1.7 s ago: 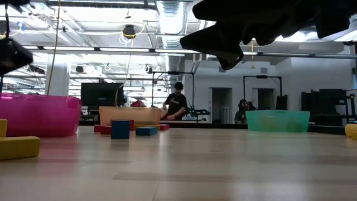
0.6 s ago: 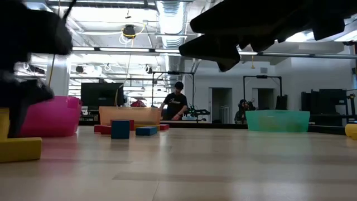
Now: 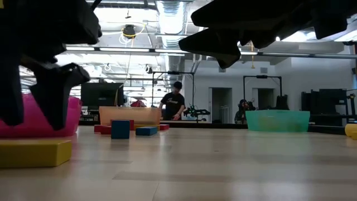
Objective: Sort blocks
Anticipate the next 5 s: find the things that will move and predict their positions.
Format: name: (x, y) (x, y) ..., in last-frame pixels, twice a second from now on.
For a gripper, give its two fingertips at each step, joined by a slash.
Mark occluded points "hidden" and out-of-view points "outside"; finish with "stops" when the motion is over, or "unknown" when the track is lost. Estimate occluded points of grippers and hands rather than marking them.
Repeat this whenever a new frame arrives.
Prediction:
short yellow block: hidden hidden hidden hidden hidden hidden hidden (90, 49) (118, 28) (145, 14) (151, 14)
robot's left gripper: (56, 130)/(12, 126) (18, 91)/outside outside outside outside outside outside (32, 94)/(14, 90) (131, 25)/(125, 18) (149, 18)/(144, 11) (156, 18)/(153, 12)
robot's right gripper: (193, 13)/(181, 42) (195, 18)/(182, 45) (188, 37)/(179, 56) (190, 42)/(180, 61) (194, 41)/(183, 60) (194, 41)/(183, 60) (193, 41)/(182, 60) outside/(167, 9) outside/(162, 11) outside/(155, 12) outside/(156, 16)

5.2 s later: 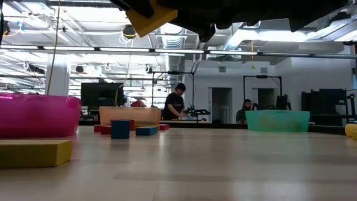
short yellow block: (151, 14) (186, 38) (220, 62) (243, 80) (251, 94) (257, 105) (273, 110) (276, 113) (274, 114) stops
robot's left gripper: (156, 19)/(152, 13) (143, 20)/(136, 15) (108, 49)/(101, 52) (92, 73)/(83, 75) (77, 71)/(61, 66) (52, 60)/(22, 45) (14, 68)/outside outside (25, 43)/outside (111, 75)/(104, 74) (116, 94)/(115, 95)
robot's right gripper: (156, 2)/(156, 14) (170, 31)/(172, 37) (216, 60)/(219, 60) (239, 77)/(243, 77) (246, 93)/(251, 93) (252, 106)/(257, 105) (268, 110)/(273, 108) (270, 112)/(279, 110) (260, 99)/(269, 99) (249, 85)/(257, 87) (244, 76)/(249, 80)

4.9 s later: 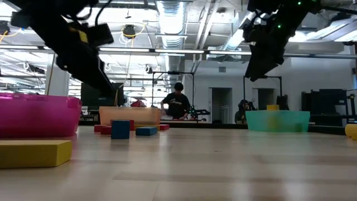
flat yellow block: (147, 128) (147, 128) (147, 128) (147, 128) (147, 128) (146, 128) (145, 128) (145, 128) (152, 128) (155, 128) (155, 128)
robot's left gripper: (116, 92)/(113, 93) (123, 90)/(119, 87) (90, 98)/(73, 92) (66, 95)/(36, 86) (60, 96)/(28, 87) (66, 93)/(38, 84) (69, 92)/(40, 83) stops
robot's right gripper: (245, 79)/(251, 82) (203, 64)/(206, 71) (151, 83)/(153, 89) (109, 93)/(115, 98) (111, 100)/(118, 102) (127, 117)/(134, 117) (127, 125)/(132, 125) (131, 128)/(134, 128) (141, 128)/(143, 128) (119, 109)/(125, 109) (118, 108)/(125, 110)

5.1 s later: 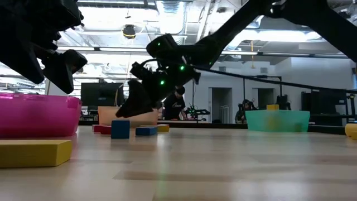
red arch block: hidden hidden hidden hidden (134, 114) (144, 68) (151, 18) (143, 8) (145, 7) (146, 9) (131, 11)
robot's left gripper: (70, 91)/(41, 83) (70, 91)/(42, 83) (70, 92)/(42, 83) (73, 95)/(47, 89) (90, 90)/(72, 92) (113, 68)/(106, 77) (132, 19)/(131, 33) outside/(143, 19) outside/(152, 15) (151, 8)/(150, 19) (138, 13)/(137, 24)
robot's right gripper: (118, 115)/(125, 116) (121, 127)/(128, 127) (120, 128)/(124, 128) (123, 134)/(125, 133) (134, 118)/(136, 118) (144, 66)/(145, 68) (152, 6)/(152, 10) outside outside outside/(152, 3) (164, 12)/(164, 22)

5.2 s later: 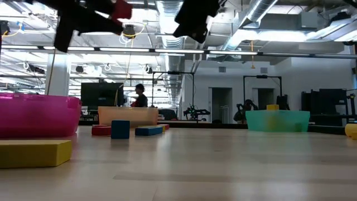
red arch block: (121, 12) (80, 50) (40, 77) (19, 95) (12, 101) hidden hidden hidden hidden hidden hidden
robot's left gripper: (125, 15)/(124, 25) (91, 51)/(86, 54) (47, 83)/(39, 81) (18, 101)/(9, 100) (20, 101)/(5, 100) (30, 97)/(12, 94) (55, 70)/(27, 60) (105, 74)/(82, 78) (129, 103)/(107, 111) (132, 120)/(110, 125) (132, 124)/(109, 126)
robot's right gripper: (175, 20)/(174, 33) (195, 26)/(191, 41) (196, 25)/(192, 40) (208, 31)/(202, 45) (199, 60)/(193, 72) (149, 56)/(149, 69) (142, 94)/(144, 100) (168, 114)/(167, 120) (222, 131)/(211, 139) (277, 138)/(249, 147) (292, 142)/(259, 150)

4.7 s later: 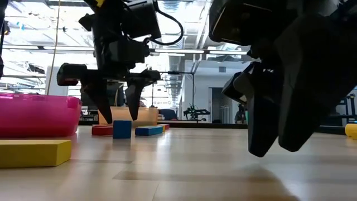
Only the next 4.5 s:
thick blue block: (122, 130) (119, 130) (129, 119) (133, 85) (132, 89) (130, 95) (129, 111) (129, 120) stops
robot's left gripper: (133, 120)/(110, 124) (129, 135)/(106, 137) (129, 119)/(118, 121) (134, 86)/(127, 88) (131, 84)/(128, 85) (131, 95)/(129, 95) (132, 100)/(130, 101) (131, 85)/(129, 85) (132, 59)/(126, 54) (124, 52)/(108, 45)
robot's right gripper: (292, 141)/(258, 149) (282, 140)/(252, 148) (293, 145)/(260, 152) (331, 156)/(286, 159) (354, 165)/(301, 163) (341, 163)/(296, 161) (333, 161)/(292, 159) (244, 122)/(230, 124) (276, 112)/(269, 111) (352, 92)/(350, 90)

